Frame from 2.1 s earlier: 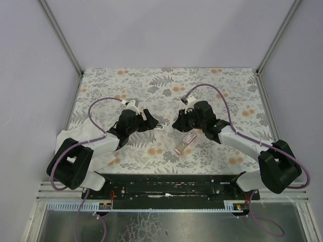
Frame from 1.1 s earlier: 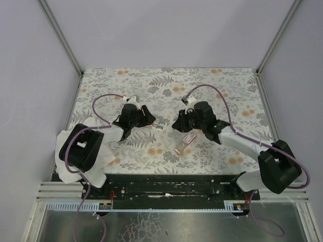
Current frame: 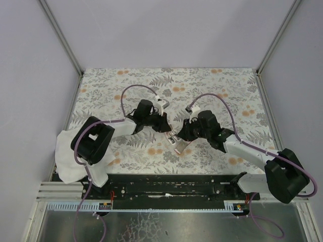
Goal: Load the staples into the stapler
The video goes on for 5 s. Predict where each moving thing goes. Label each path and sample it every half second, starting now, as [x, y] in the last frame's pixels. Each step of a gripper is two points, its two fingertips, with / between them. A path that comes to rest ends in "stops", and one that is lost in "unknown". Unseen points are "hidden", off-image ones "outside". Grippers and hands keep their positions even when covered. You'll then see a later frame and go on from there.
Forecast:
robot's left gripper: [169, 127]/[170, 128] [166, 129]/[172, 133] [146, 118]/[157, 119] [138, 125]/[149, 125] stops
robot's right gripper: [178, 135]/[180, 134] [180, 137]/[181, 136] [176, 135]/[178, 134] [172, 139]/[173, 138] [171, 139]/[173, 138] [171, 140]/[172, 139] [171, 139]/[172, 138] [169, 142]/[174, 139] [172, 135]/[176, 133] [172, 140]/[174, 139] [172, 139]/[172, 139]

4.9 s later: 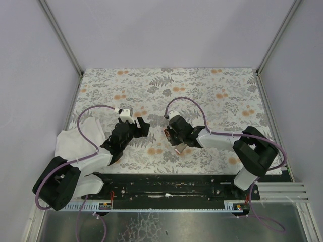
thin metal staple strip: hidden hidden hidden hidden hidden hidden hidden [171, 128] [168, 129] [167, 131] [167, 133]
robot's left gripper: [138, 123]/[149, 124] [138, 123]/[150, 123] [139, 123]/[150, 123] [139, 123]/[150, 123] [139, 123]/[150, 123] [139, 123]/[150, 123] [142, 121]/[152, 122] [164, 135]/[167, 136] [167, 136]/[167, 137] [169, 135]/[169, 135] [169, 134]/[169, 134]
robot's right gripper: [172, 139]/[172, 139] [172, 140]/[173, 139] [178, 138]/[184, 136] [181, 145]/[188, 143] [181, 143]/[185, 142] [182, 143]/[184, 142] [179, 134]/[182, 133] [173, 127]/[174, 126] [169, 127]/[169, 127] [168, 129]/[168, 128] [167, 130]/[168, 130]

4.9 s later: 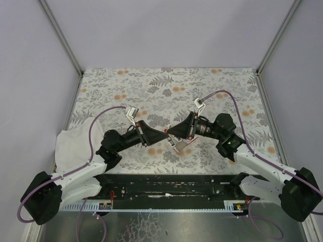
robot's left gripper: [169, 134]/[169, 134] [170, 134]/[170, 134] [170, 134]/[170, 134] [170, 139]/[170, 139] [152, 135]/[158, 134] [131, 139]/[140, 136] [112, 134]/[124, 127] [101, 132]/[113, 122] [94, 135]/[105, 123] [92, 137]/[103, 124] [92, 137]/[102, 124]
robot's right gripper: [167, 130]/[168, 130] [167, 131]/[168, 130] [168, 131]/[168, 130] [169, 132]/[171, 131] [178, 137]/[184, 135] [179, 140]/[186, 137] [151, 142]/[157, 136] [133, 144]/[138, 138] [127, 146]/[131, 140] [126, 149]/[129, 143] [127, 147]/[129, 144]

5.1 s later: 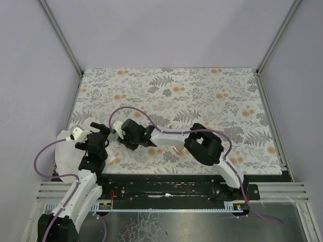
robot's left gripper: [92, 137]/[102, 124] [92, 137]/[103, 124] [93, 137]/[103, 124] [93, 138]/[103, 124] [93, 138]/[103, 124] [99, 134]/[110, 123] [124, 129]/[136, 125] [130, 128]/[141, 127] stops
robot's right gripper: [127, 147]/[129, 144] [131, 149]/[134, 143] [129, 148]/[134, 143] [129, 147]/[132, 144] [130, 147]/[131, 145] [140, 144]/[142, 142] [179, 133]/[180, 132] [178, 137]/[179, 136] [177, 137]/[178, 136] stops

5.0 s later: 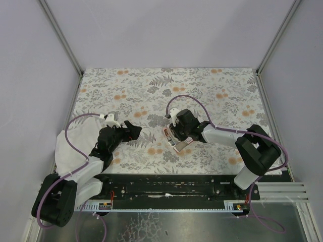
robot's left gripper: [130, 128]/[141, 127] [130, 128]/[142, 127] [130, 128]/[141, 127] [130, 128]/[141, 127] [130, 128]/[141, 127] [130, 128]/[142, 127] [141, 128]/[152, 130] [162, 127]/[171, 130] [163, 127]/[172, 130] [167, 128]/[175, 132] [167, 130]/[175, 135]
robot's right gripper: [176, 136]/[177, 135] [177, 134]/[178, 133] [177, 135]/[178, 134] [177, 135]/[178, 134] [177, 135]/[178, 134] [176, 136]/[179, 134] [177, 130]/[183, 125] [177, 146]/[183, 145] [171, 147]/[175, 147] stops

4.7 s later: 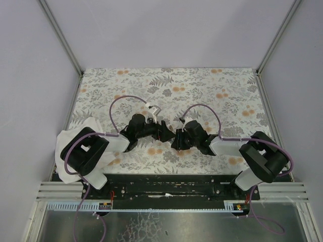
robot's left gripper: [167, 129]/[175, 134] [167, 131]/[176, 136] [169, 132]/[176, 136] [171, 134]/[176, 137] [157, 125]/[167, 128] [145, 131]/[155, 129] [143, 132]/[153, 130] [143, 133]/[153, 131] [143, 133]/[153, 131] [143, 133]/[153, 131] [148, 137]/[157, 139]
robot's right gripper: [172, 146]/[175, 145] [173, 146]/[176, 146] [173, 146]/[176, 146] [173, 146]/[176, 146] [172, 140]/[181, 134] [169, 141]/[177, 135] [167, 142]/[173, 136] [169, 142]/[177, 135] [169, 146]/[175, 141] [170, 147]/[175, 143] [170, 147]/[173, 143]

